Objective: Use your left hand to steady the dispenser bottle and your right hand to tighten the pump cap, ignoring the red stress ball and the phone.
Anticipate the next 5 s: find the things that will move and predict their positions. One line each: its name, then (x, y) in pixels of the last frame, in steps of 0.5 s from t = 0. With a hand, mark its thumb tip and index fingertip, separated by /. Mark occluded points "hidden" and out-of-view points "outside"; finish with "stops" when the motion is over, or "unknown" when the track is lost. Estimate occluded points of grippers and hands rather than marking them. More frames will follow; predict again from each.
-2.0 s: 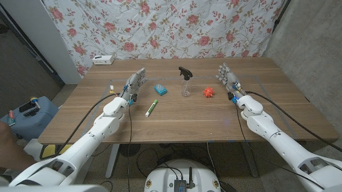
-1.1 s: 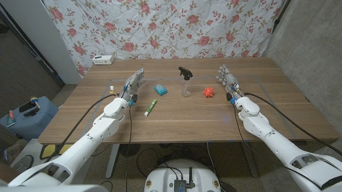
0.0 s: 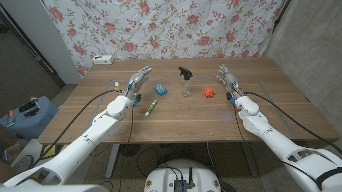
left robot hand: (151, 69)/(148, 66) (158, 72)/(153, 68) (164, 76)/(158, 70) (170, 78)/(163, 70) (175, 80)/(168, 72) (181, 83)/(174, 74) (185, 85)/(178, 75) (187, 86)/(180, 76) (188, 87)/(183, 77) (190, 88)/(185, 78) (190, 89)/(187, 80)

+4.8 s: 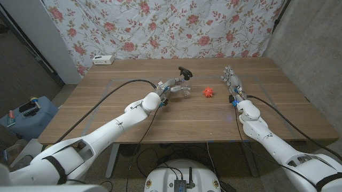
clear spray bottle with black trigger head: (186, 82) (186, 82) (187, 82) (187, 82) (188, 80) (189, 79) (190, 78) stops
right robot hand: (229, 66)/(226, 68) (229, 67)/(226, 68) (230, 67)/(226, 69) (230, 67)/(227, 69) (230, 67)/(226, 68) (228, 65)/(225, 67) (226, 65)/(223, 67) (223, 62)/(222, 66) (219, 60)/(221, 65) (215, 59)/(218, 63) (210, 59)/(214, 60)

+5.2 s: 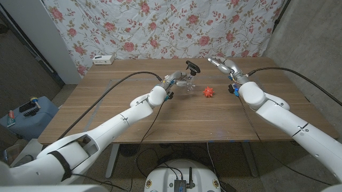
right robot hand: (208, 59)/(212, 59) (203, 60)/(208, 57) (199, 62)/(206, 57) (196, 64)/(204, 58) (192, 65)/(202, 60) (190, 66)/(201, 61) (190, 67)/(200, 63) stops

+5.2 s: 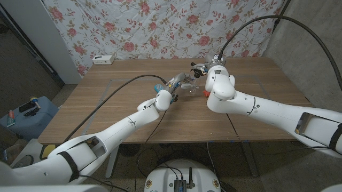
right robot hand: (192, 67)/(199, 66) (194, 67)/(200, 66) (195, 66)/(201, 66) (196, 65)/(201, 67) (196, 65)/(202, 67) (197, 65)/(202, 67) (197, 65)/(202, 67) (197, 63)/(203, 65) (198, 62)/(204, 63) (200, 63)/(205, 61) (201, 65)/(206, 60)

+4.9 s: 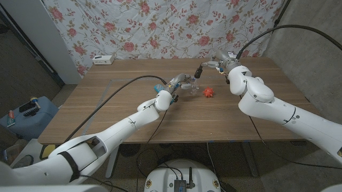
right robot hand: (201, 65)/(206, 60) (203, 67)/(207, 60) (203, 68)/(205, 60) (203, 69)/(203, 60) (204, 70)/(201, 60) (203, 72)/(200, 61) (202, 73)/(199, 63) (202, 75)/(200, 65) (203, 75)/(201, 67) (203, 75)/(203, 68) (201, 74)/(205, 68)

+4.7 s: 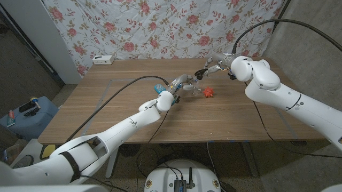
right robot hand: (203, 75)/(204, 68) (201, 74)/(205, 68) (199, 74)/(206, 68) (198, 73)/(205, 68) (198, 72)/(205, 68) (199, 71)/(205, 68) (199, 69)/(206, 68) (199, 68)/(206, 67) (199, 68)/(207, 66) (200, 66)/(208, 63) (201, 65)/(210, 61)

